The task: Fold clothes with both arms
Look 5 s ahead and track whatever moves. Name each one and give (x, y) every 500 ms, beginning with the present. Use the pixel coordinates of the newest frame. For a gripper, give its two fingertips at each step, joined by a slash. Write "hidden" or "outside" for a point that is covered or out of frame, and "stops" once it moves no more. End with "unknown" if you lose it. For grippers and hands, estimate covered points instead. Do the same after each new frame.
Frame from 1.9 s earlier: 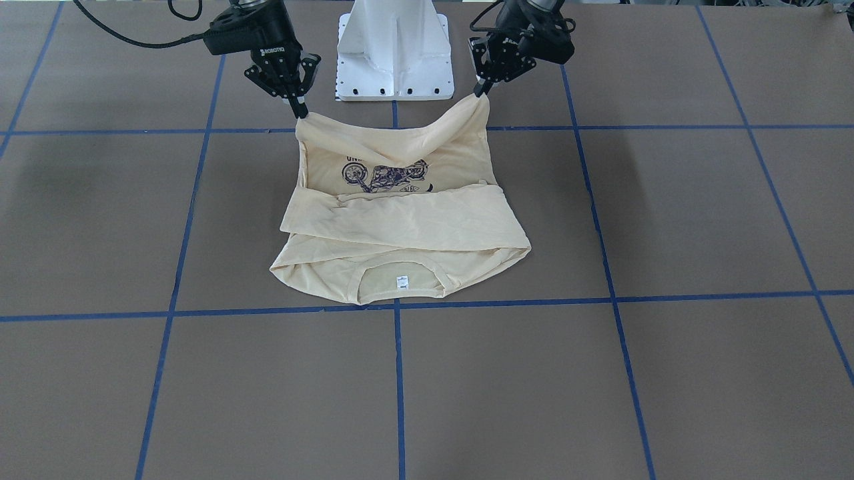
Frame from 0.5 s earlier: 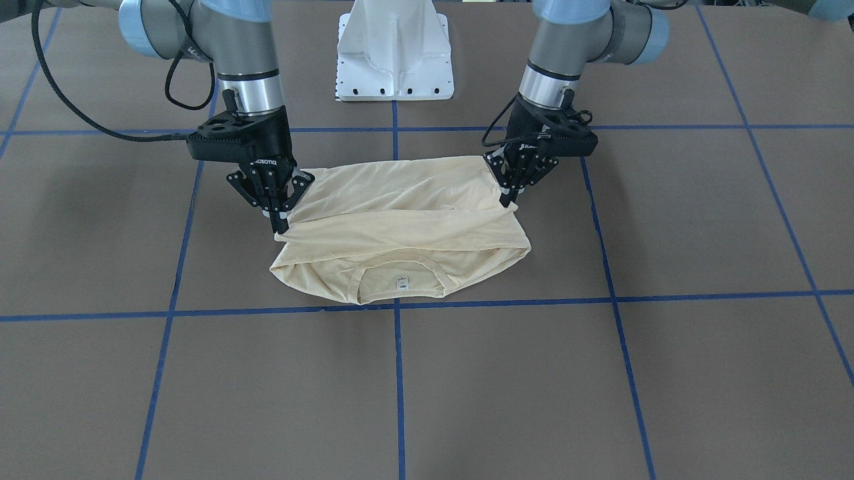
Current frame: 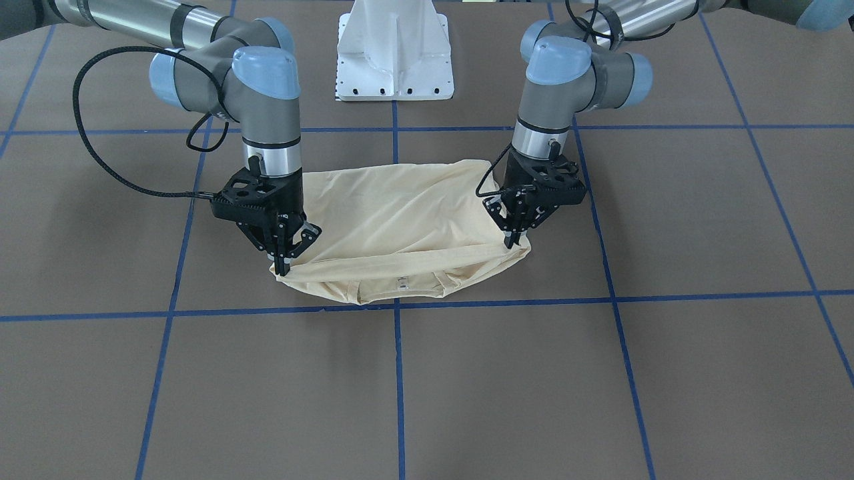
cream T-shirt: (399, 229) (399, 231) (400, 232) (401, 234) (402, 235) (402, 235) (402, 235) (403, 236) (411, 242) (419, 248) (446, 276)
robot's left gripper: (510, 248)/(509, 248) (521, 256)/(520, 256) (526, 266)/(525, 267) (538, 266)/(510, 267) (541, 233)/(494, 228) (525, 201)/(483, 193) (509, 179)/(475, 169) (488, 169)/(473, 165) (480, 167)/(480, 167) (525, 213)/(525, 213) (589, 305)/(588, 305)
robot's right gripper: (282, 273)/(282, 273) (288, 282)/(287, 281) (290, 289)/(289, 288) (306, 291)/(279, 286) (303, 263)/(251, 259) (282, 242)/(229, 241) stops

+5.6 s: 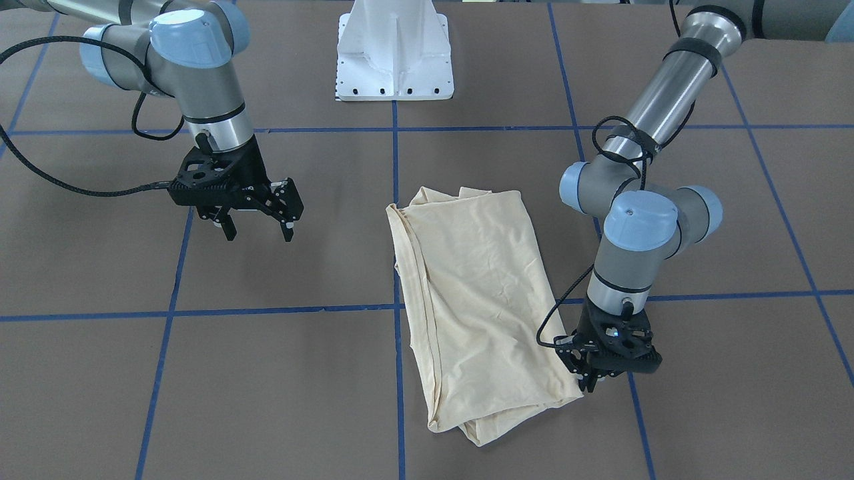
cream T-shirt: (480, 312) (480, 312) (480, 312) (480, 312) (480, 312) (480, 312) (470, 306) (451, 296) (432, 285) (411, 274) (407, 269)
robot's left gripper: (585, 388)/(583, 388) (638, 373)/(598, 363) (655, 359)/(601, 343) (655, 358)/(601, 343) (655, 358)/(601, 343) (655, 358)/(601, 343) (655, 358)/(601, 343) (654, 358)/(600, 343) (654, 358)/(600, 342) (652, 357)/(598, 341) (647, 355)/(593, 338)
robot's right gripper: (288, 240)/(236, 239) (342, 267)/(291, 262) (408, 281)/(363, 273) (423, 274)/(388, 267) (423, 270)/(392, 264) (420, 270)/(392, 265) (414, 269)/(402, 267) (405, 263)/(404, 263) (356, 238)/(355, 238) (337, 212)/(336, 212) (336, 206)/(335, 206)

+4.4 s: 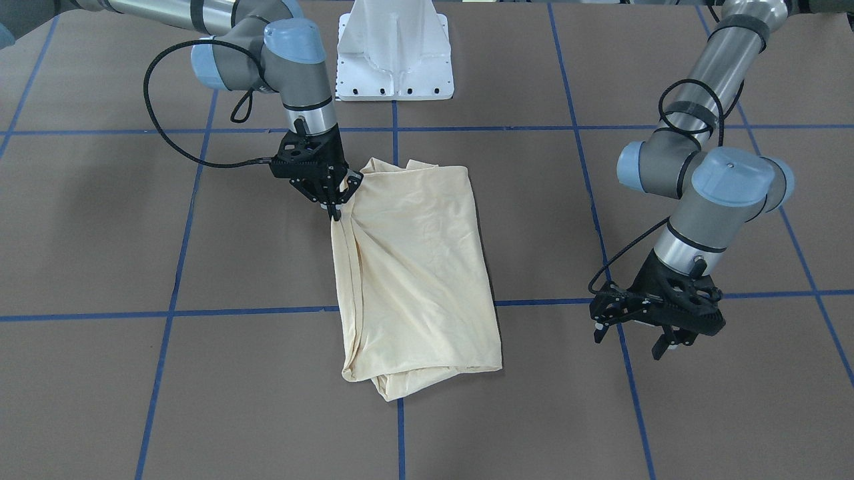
robot's left gripper: (652, 357)/(598, 341) (649, 356)/(595, 340) (626, 338)/(575, 320) (550, 246)/(508, 228) (492, 190)/(457, 178) (475, 183)/(451, 176) (474, 180)/(449, 173) (470, 178)/(447, 171) (465, 174)/(444, 168) (454, 172)/(451, 171) (452, 170)/(451, 169)
robot's right gripper: (337, 217)/(336, 217) (336, 207)/(335, 207) (350, 207)/(323, 207) (361, 194)/(316, 195) (361, 192)/(316, 194) (361, 193)/(316, 194) (361, 193)/(316, 194) (361, 193)/(316, 194) (361, 193)/(316, 194) (364, 192)/(319, 193) (368, 184)/(329, 180)

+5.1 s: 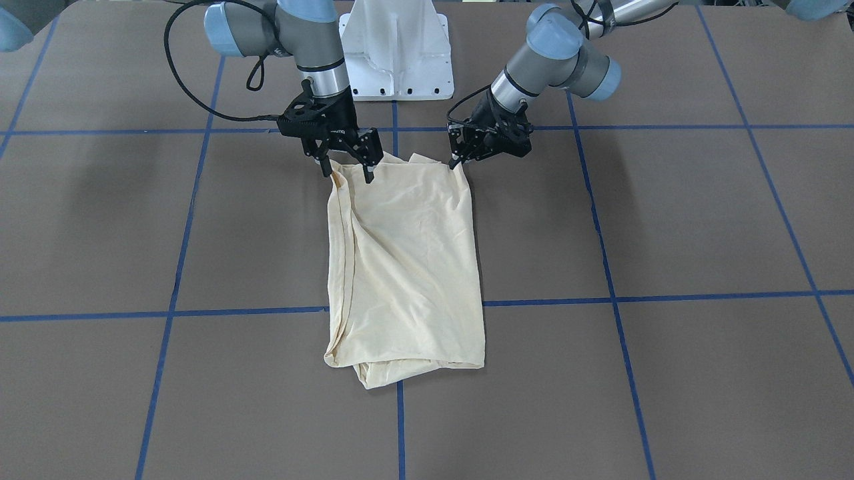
cream T-shirt: (404, 265) (404, 265) (404, 265) (404, 265) (404, 265) (404, 261) (404, 257) (404, 249) (400, 225) (396, 200) (394, 193)
robot's left gripper: (452, 169)/(451, 169) (452, 169)/(451, 169) (452, 170)/(451, 169) (453, 170)/(452, 170) (452, 170)/(451, 170) (452, 170)/(451, 170) (450, 167)/(449, 166) (446, 138)/(445, 138) (440, 79)/(438, 78) (430, 81)/(428, 81) (437, 124)/(436, 124)
robot's right gripper: (369, 183)/(330, 177) (377, 180)/(345, 172) (379, 179)/(352, 172) (380, 174)/(351, 166) (375, 174)/(358, 170) (370, 174)/(364, 173) (368, 174)/(366, 173) (367, 145)/(366, 144) (361, 73)/(359, 73) (348, 96)/(346, 96) (349, 155)/(347, 154)

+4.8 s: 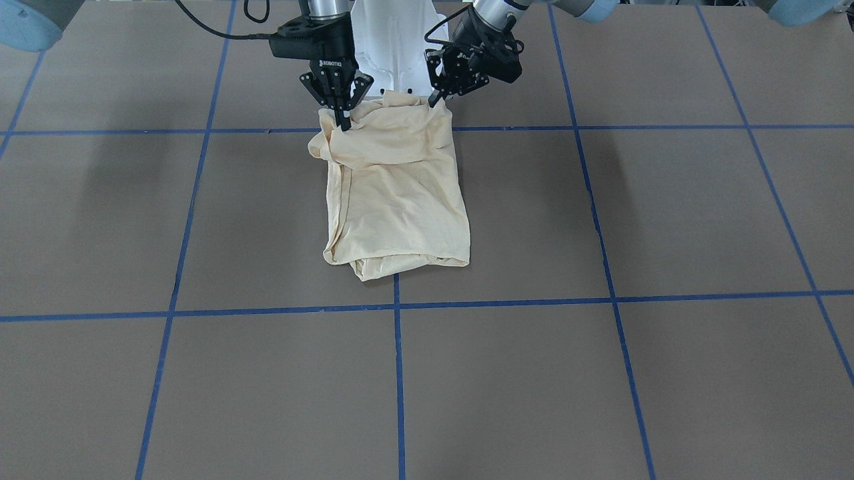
cream T-shirt: (394, 185) (395, 204) (396, 222) (396, 227) (396, 231) stops
robot's left gripper: (433, 110)/(432, 109) (443, 148)/(441, 147) (452, 197)/(450, 197) (462, 236)/(460, 236) (466, 249)/(459, 248) (502, 254)/(458, 242) (564, 272)/(514, 253) (611, 283)/(560, 261) (770, 292)/(710, 265) outside outside
robot's right gripper: (346, 134)/(344, 134) (355, 174)/(353, 174) (360, 208)/(358, 208) (363, 236)/(361, 235) (371, 252)/(368, 251) (393, 253)/(351, 245) (397, 246)/(347, 238) (394, 239)/(344, 232) (281, 223)/(222, 220) (90, 226)/(17, 231) outside

